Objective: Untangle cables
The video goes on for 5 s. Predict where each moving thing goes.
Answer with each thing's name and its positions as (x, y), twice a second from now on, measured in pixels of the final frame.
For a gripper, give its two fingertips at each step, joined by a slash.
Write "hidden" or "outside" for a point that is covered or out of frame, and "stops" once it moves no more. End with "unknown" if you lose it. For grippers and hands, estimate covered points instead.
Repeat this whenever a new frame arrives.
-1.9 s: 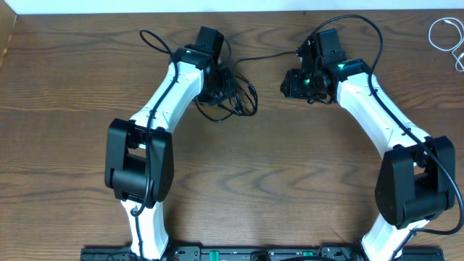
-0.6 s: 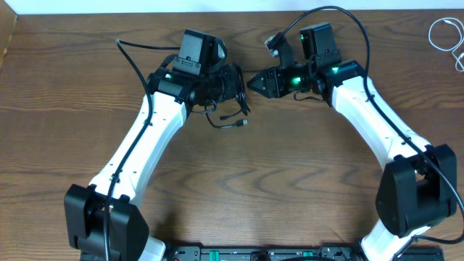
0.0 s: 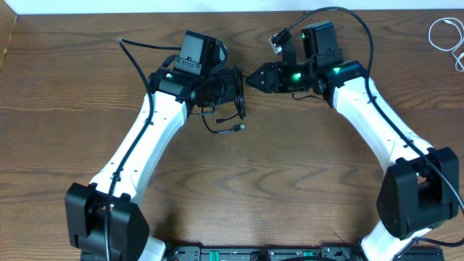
thick black USB cable: (228, 99) (228, 99) (225, 101) (222, 99) (215, 98) (212, 101) (213, 99) (220, 94) (215, 101) (211, 107) (220, 108)
thin black cable: (242, 91) (243, 93) (239, 96) (236, 95) (231, 93) (233, 98) (239, 97) (267, 96) (298, 100) (328, 104) (329, 103)
robot's left gripper: (236, 89)/(238, 89) (238, 91)/(239, 90) (238, 92)/(239, 92) (239, 86)/(240, 86) (223, 73)/(224, 72) (224, 74)/(225, 74) (230, 73)/(231, 73) (180, 76)/(181, 76) (159, 89)/(160, 89) (146, 90)/(147, 90) (133, 93)/(134, 92)
robot's right gripper: (247, 81)/(257, 81) (242, 82)/(251, 84) (240, 82)/(245, 83) (242, 94)/(245, 94) (237, 85)/(241, 86) (224, 76)/(233, 81) (217, 83)/(219, 84) (277, 90)/(277, 90) (324, 74)/(324, 74) (383, 80)/(383, 80) (411, 81)/(411, 81)

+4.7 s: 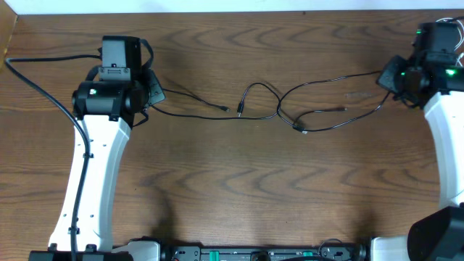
thick black USB cable: (212, 106) (226, 109) (240, 113) (243, 113) stops
thin black cable: (331, 104) (328, 103) (321, 89) (324, 76) (330, 67) (350, 89) (392, 85) hidden (458, 141) (459, 128) (459, 128)
robot's left gripper: (143, 90)/(144, 90) (152, 92)/(153, 92) (192, 108)/(212, 103) (225, 101)/(245, 99) (252, 102)/(272, 103) (252, 105)/(271, 105) (250, 102)/(268, 102) (245, 97)/(265, 98) (245, 98)/(264, 99) (245, 98)/(264, 99) (228, 94)/(249, 94)
robot's right gripper: (392, 79)/(392, 79) (393, 75)/(393, 75) (337, 51)/(337, 51) (350, 13)/(350, 13) (354, 25)/(354, 25) (388, 44)/(388, 44) (444, 43)/(444, 43) outside outside outside (462, 60)/outside

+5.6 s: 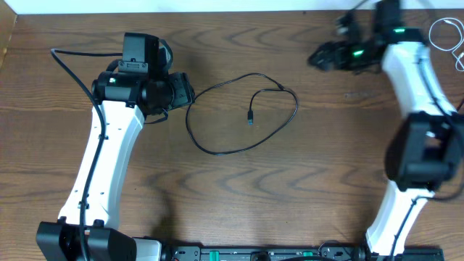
thick black USB cable: (245, 113) (245, 113) (243, 113) (240, 112) (252, 108) (317, 88) (393, 82) (415, 87) (417, 91) stops
robot's right gripper: (308, 62)/(330, 62) (270, 87)/(289, 76) (271, 95)/(285, 81) (273, 92)/(278, 87) (282, 92)/(282, 92) (350, 51)/(350, 51) outside outside (460, 39)/outside (403, 44)/(438, 49) (378, 75)/(422, 68)

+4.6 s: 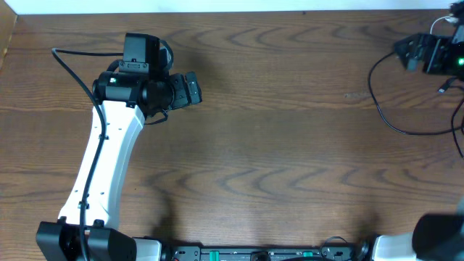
robot's left gripper: (165, 100)/(200, 91) (165, 100)/(199, 91) (165, 100)/(199, 91) (165, 100)/(199, 91) (166, 100)/(199, 91) (166, 100)/(199, 91) (166, 100)/(199, 91) (166, 100)/(199, 91) (160, 100)/(195, 92) (141, 94)/(180, 93) (134, 131)/(172, 131)
robot's right gripper: (392, 48)/(428, 50) (379, 79)/(424, 71) (380, 85)/(426, 76) (356, 75)/(404, 54) (341, 134)/(387, 118) (334, 149)/(376, 138) stops

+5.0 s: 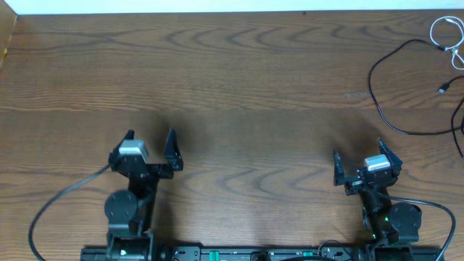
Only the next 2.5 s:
robot's left gripper: (134, 131)/(172, 131) (137, 146)/(174, 146) stops

